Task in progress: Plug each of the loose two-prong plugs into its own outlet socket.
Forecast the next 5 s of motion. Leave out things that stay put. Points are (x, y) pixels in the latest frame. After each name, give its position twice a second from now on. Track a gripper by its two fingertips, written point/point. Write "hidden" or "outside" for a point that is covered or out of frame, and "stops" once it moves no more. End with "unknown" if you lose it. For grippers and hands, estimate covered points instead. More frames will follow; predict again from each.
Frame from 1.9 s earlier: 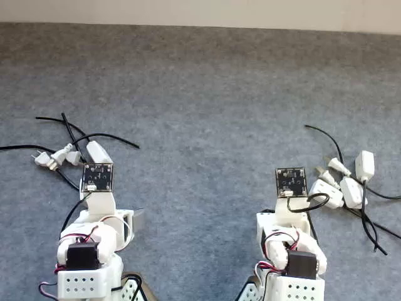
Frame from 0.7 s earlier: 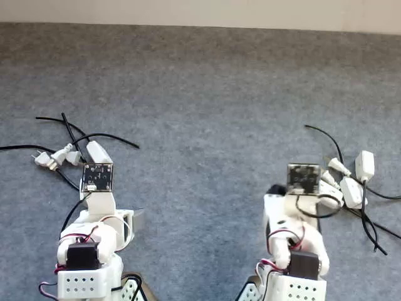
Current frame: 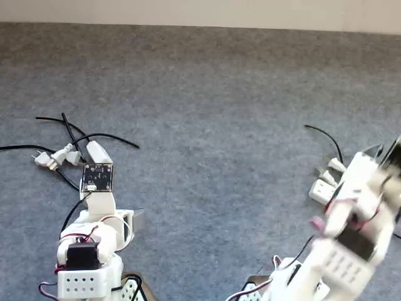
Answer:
white outlet socket with black cord: (365, 166) (365, 166) (365, 166) (334, 136) (273, 133) (210, 161) (205, 168) (184, 174) (179, 175) stops
left gripper: (100, 214)/(142, 211) (100, 214)/(142, 211) (100, 214)/(142, 211) (100, 214)/(142, 211) (100, 214)/(142, 211) (100, 214)/(142, 211) (100, 214)/(142, 211) (100, 214)/(142, 211) (100, 214)/(142, 211) (101, 214)/(143, 211) (88, 208)/(130, 204)
right gripper: (382, 145)/(400, 164) (360, 159)/(386, 169) (355, 166)/(378, 171) (324, 137)/(346, 140) (263, 130)/(284, 133) (198, 156)/(220, 158) (192, 163)/(216, 163) (158, 174)/(188, 165) (193, 106)/(229, 96) (236, 70)/(284, 57) (248, 129)/(291, 118)

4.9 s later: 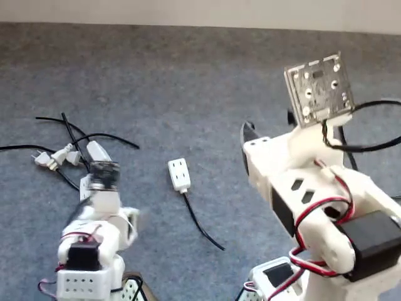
white two-prong plug with black cord: (60, 157) (60, 157) (60, 157) (60, 157) (60, 157) (60, 157) (56, 153) (52, 149) (48, 145) (28, 111) (83, 102)
white two-prong plug with black cord: (71, 157) (71, 157) (71, 157) (71, 157) (71, 157) (71, 157) (69, 152) (65, 146) (62, 144) (61, 144) hidden
left gripper: (104, 212)/(147, 213) (26, 194)/(62, 169) (0, 185)/(15, 156) (0, 156)/(21, 137) (3, 148)/(29, 134) (39, 158)/(66, 155) (48, 157)/(68, 156) (49, 153)/(60, 151) (46, 149)/(55, 146) (22, 117)/(33, 115) (74, 106)/(93, 105)
right gripper: (247, 122)/(291, 112) (251, 154)/(292, 143) (251, 174)/(292, 163) (249, 183)/(288, 170) (248, 185)/(287, 172) (248, 185)/(287, 172) (248, 185)/(287, 172) (248, 185)/(287, 172) (248, 185)/(287, 172) (245, 192)/(281, 179) (243, 194)/(278, 181)

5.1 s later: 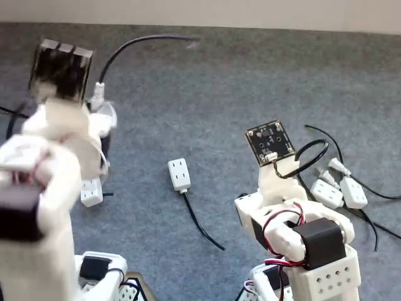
white two-prong plug with black cord: (98, 102) (95, 111) (105, 121) (165, 136) (183, 144) (185, 147) (183, 150) (170, 143) (168, 142) stops
left gripper: (89, 105)/(109, 104) (86, 116)/(106, 110) (97, 127)/(115, 118) (162, 141)/(172, 133) (182, 148)/(189, 141) (184, 149)/(191, 142) (185, 150)/(192, 142) (171, 141)/(178, 133) (169, 140)/(176, 132) stops
right gripper: (242, 194)/(277, 181) (244, 188)/(276, 177) (240, 181)/(267, 172) (215, 171)/(225, 167) (204, 164)/(209, 161) (202, 155)/(207, 152) (211, 139)/(216, 137) (223, 160)/(229, 157) (204, 155)/(212, 150) (186, 150)/(194, 144) (181, 143)/(189, 138)

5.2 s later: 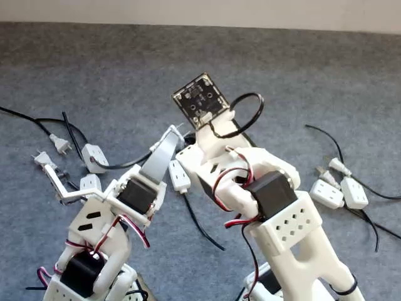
white outlet socket with black cord: (179, 175) (179, 175) (179, 175) (179, 175) (180, 175) (180, 174) (181, 174) (181, 162) (179, 153) stops
white two-prong plug with black cord: (167, 140) (167, 139) (111, 130) (81, 133) (67, 141) (53, 149) (39, 157) (39, 157) (40, 156) (44, 151) (67, 126)
left gripper: (168, 139)/(174, 131) (167, 137)/(174, 130) (106, 131)/(117, 124) (75, 136)/(86, 124) (61, 143)/(73, 134) (48, 151)/(60, 143) (35, 158)/(46, 153) (35, 158)/(47, 153) (36, 158)/(47, 153) (40, 152)/(51, 147) (63, 129)/(74, 125)
right gripper: (183, 140)/(190, 135) (243, 141)/(252, 138) (294, 182)/(307, 181) (269, 196)/(296, 194) (236, 190)/(261, 186) (203, 184)/(226, 177) (170, 177)/(191, 169) (172, 157)/(191, 164) (169, 143)/(189, 159) (162, 128)/(190, 136) (170, 101)/(205, 96)

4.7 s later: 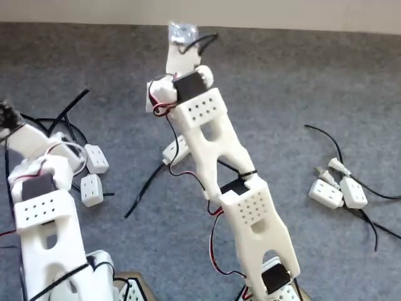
white outlet socket with black cord: (177, 150) (177, 150) (177, 150) (177, 150) (177, 150) (177, 151) (178, 151) (178, 151) (179, 152) (183, 157) (183, 156)
white two-prong plug with black cord: (46, 147) (81, 112) (130, 109) (165, 117) (176, 129) (177, 133) (177, 133) (178, 134) (179, 134) (187, 139) (187, 138)
left gripper: (43, 149)/(54, 144) (76, 115)/(88, 112) (125, 112)/(135, 108) (160, 119)/(170, 116) (171, 130)/(181, 127) (171, 134)/(182, 130) (172, 134)/(182, 131) (173, 135)/(183, 131) (174, 135)/(184, 132) (182, 140)/(192, 137) (182, 140)/(192, 136)
right gripper: (159, 120)/(192, 122) (177, 88)/(214, 78) (275, 73)/(319, 73) (314, 97)/(357, 100) (310, 124)/(350, 127) (308, 129)/(348, 132) (308, 129)/(348, 132) (308, 129)/(348, 132) (308, 129)/(348, 132) (320, 154)/(357, 160) (337, 164)/(369, 173)

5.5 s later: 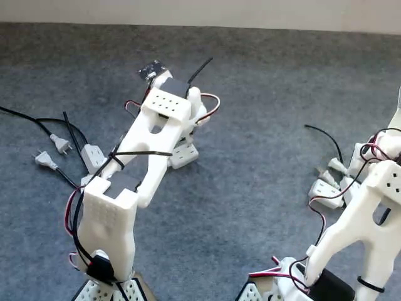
white outlet socket with black cord: (183, 156) (182, 158) (184, 158) (180, 169) (179, 170) (174, 179) (172, 173) (170, 167) (172, 158) (174, 149) (176, 140)
white two-prong plug with black cord: (187, 137) (187, 137) (192, 144) (187, 152) (187, 152) (182, 160) (180, 157) (179, 154) (180, 145) (181, 137) (182, 128)
left gripper: (182, 139)/(192, 135) (182, 138)/(192, 135) (187, 145)/(197, 142) (182, 152)/(192, 150) (182, 153)/(192, 150) (177, 161)/(187, 158) (176, 157)/(186, 156) (175, 153)/(185, 155) (175, 145)/(185, 152) (175, 137)/(184, 149) (175, 129)/(183, 145)
right gripper: (353, 174)/(381, 187) (353, 174)/(381, 187) (353, 174)/(381, 187) (353, 174)/(381, 187) (359, 179)/(386, 192) stops

